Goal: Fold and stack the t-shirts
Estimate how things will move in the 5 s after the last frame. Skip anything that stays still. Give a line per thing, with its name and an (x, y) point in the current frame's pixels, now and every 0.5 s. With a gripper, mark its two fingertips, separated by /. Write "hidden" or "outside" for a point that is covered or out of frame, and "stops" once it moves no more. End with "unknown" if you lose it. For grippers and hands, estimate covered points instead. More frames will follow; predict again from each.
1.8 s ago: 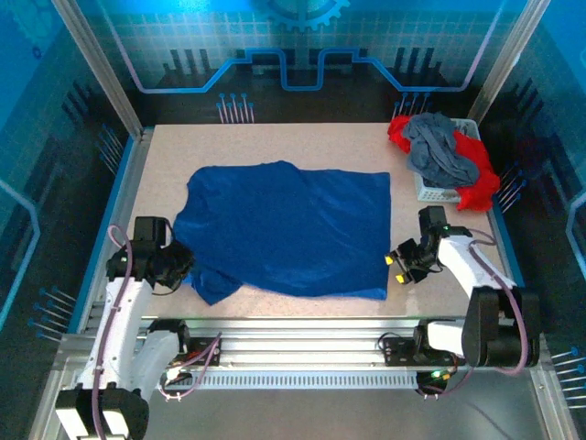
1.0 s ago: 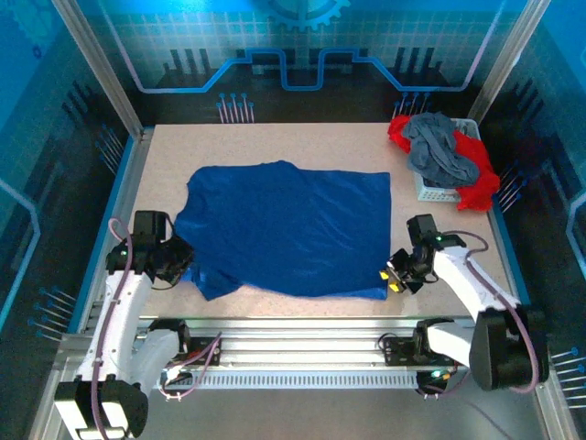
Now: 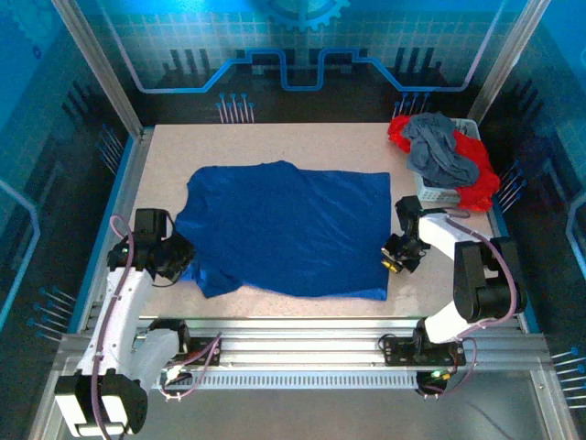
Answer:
robot's right gripper: (388, 266)/(390, 267) (389, 259)/(390, 259) (390, 246)/(390, 246) (388, 255)/(389, 255) (385, 267)/(396, 274) (379, 288)/(389, 294) (379, 288)/(389, 294) (376, 288)/(390, 296) (373, 287)/(386, 295) (375, 286)/(380, 289) (378, 288)/(385, 292)

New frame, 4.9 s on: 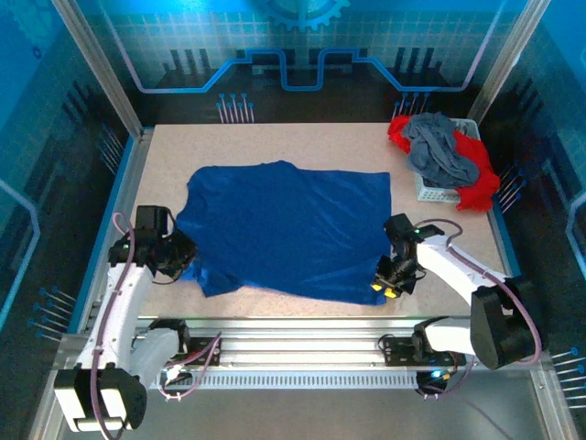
blue t-shirt: (283, 231) (283, 231) (283, 230) (283, 228) (283, 225) (283, 226) (284, 229) (283, 228) (280, 224) (274, 199) (267, 195)
robot's left gripper: (193, 255)/(193, 254) (194, 255)/(194, 254) (194, 254)/(194, 253) (193, 249)/(193, 249) (193, 249)/(193, 248) (191, 244)/(192, 244) (195, 247)/(195, 247) (196, 248)/(196, 248) (196, 246)/(196, 246) (186, 170)/(186, 170) (101, 141)/(101, 141)
robot's right gripper: (377, 288)/(385, 292) (378, 290)/(384, 293) (385, 287)/(385, 287) (387, 276)/(388, 276) (389, 264)/(389, 264) (393, 265)/(393, 265) (385, 285)/(397, 291) (380, 304)/(393, 311) (377, 299)/(378, 300) (370, 190)/(371, 191) (411, 189)/(411, 189)

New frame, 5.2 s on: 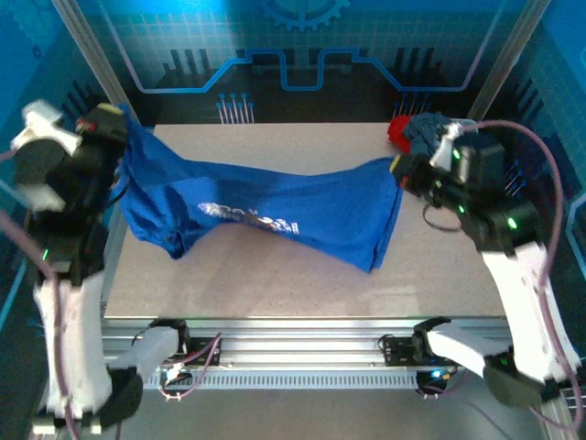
blue t-shirt: (266, 203) (273, 162) (263, 75) (273, 179) (286, 186) (298, 193) (305, 199) (309, 204) (314, 209) (306, 208) (289, 207)
robot's left gripper: (112, 108)/(112, 108) (160, 43)/(160, 42) (115, 64)/(115, 64) (216, 277)/(216, 277) (225, 269)/(225, 269) (228, 226)/(228, 226) (236, 264)/(236, 264) (255, 280)/(255, 280) (245, 250)/(252, 240) (237, 248)/(240, 245) (194, 216)/(196, 213)
robot's right gripper: (395, 164)/(396, 164) (381, 87)/(382, 87) (414, 63)/(414, 63) (355, 222)/(355, 222) (387, 229)/(387, 229) (426, 209)/(426, 210) (424, 222)/(425, 222) (435, 220)/(435, 220) (423, 214)/(435, 222) (377, 214)/(387, 219) (353, 205)/(364, 209)

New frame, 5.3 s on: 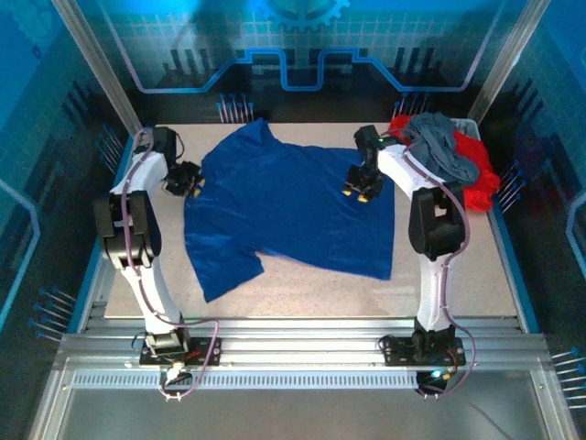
blue t-shirt: (282, 207) (276, 215) (273, 220) (275, 218) (284, 207) (294, 196) (295, 196) (293, 197) (292, 198) (286, 203) (282, 207)
robot's left gripper: (198, 191)/(202, 186) (215, 194)/(216, 192) (195, 199)/(196, 195) (208, 178)/(210, 175) (231, 149)/(231, 147) (217, 159)/(221, 148) (238, 304)/(251, 293) (242, 309)/(255, 300) (236, 296)/(237, 296) (206, 307)/(207, 307) (209, 304)/(209, 304)
robot's right gripper: (349, 194)/(359, 198) (350, 200)/(359, 205) (343, 197)/(352, 202) (334, 183)/(343, 188) (354, 163)/(361, 170) (366, 149)/(374, 158) (346, 206)/(360, 216) (338, 227)/(351, 234) (368, 228)/(384, 238) (402, 238)/(414, 248) (393, 258)/(405, 268)

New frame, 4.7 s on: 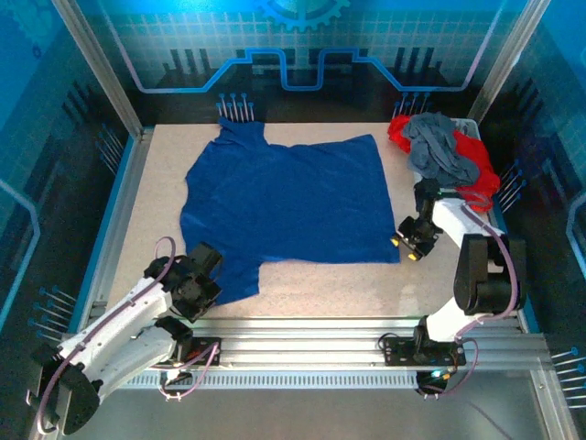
blue t-shirt: (282, 207) (282, 207) (282, 207) (286, 209) (290, 211) (291, 207) (289, 198) (289, 196) stops
robot's left gripper: (208, 306)/(208, 306) (210, 302)/(210, 302) (205, 295)/(205, 295) (197, 299)/(197, 299) (203, 277)/(203, 276) (215, 208)/(215, 208) (213, 187)/(213, 187) (216, 177)/(216, 177) (214, 169)/(214, 169) (204, 179)/(216, 169) (183, 239)/(189, 224)
robot's right gripper: (398, 245)/(409, 255) (391, 259)/(400, 267) (395, 245)/(395, 246) (401, 277)/(402, 278) (401, 277)/(401, 278) (397, 245)/(398, 245) (394, 227)/(394, 227) (391, 219)/(392, 219) (390, 213)/(391, 213) (385, 198)/(397, 209) (387, 232)/(400, 246)

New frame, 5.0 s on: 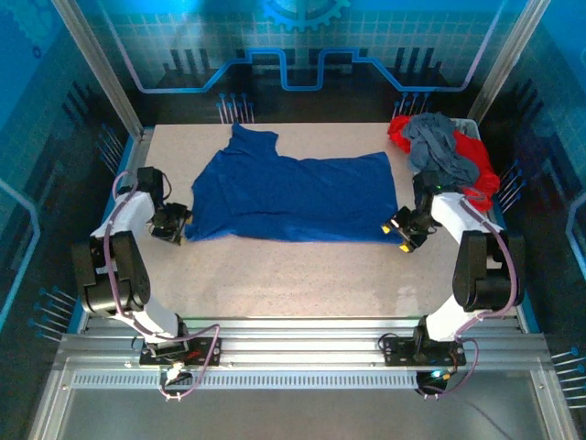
blue t-shirt: (289, 193) (289, 193) (289, 193) (288, 199) (288, 212) (289, 225) stops
robot's left gripper: (183, 239)/(189, 224) (185, 246)/(188, 233) (191, 243)/(192, 237) (183, 238)/(183, 238) (181, 273)/(182, 273) (195, 253)/(202, 237) (227, 254)/(235, 241) (239, 237)/(239, 237) (261, 213)/(261, 213) (254, 220)/(268, 218) (209, 278)/(212, 275)
robot's right gripper: (387, 232)/(400, 245) (390, 235)/(401, 248) (394, 242)/(397, 246) (398, 239)/(398, 240) (408, 260)/(409, 260) (382, 234)/(396, 243) (335, 221)/(346, 227) (336, 222)/(344, 227) (336, 224)/(344, 229) (341, 225)/(351, 231) (358, 241)/(365, 248)

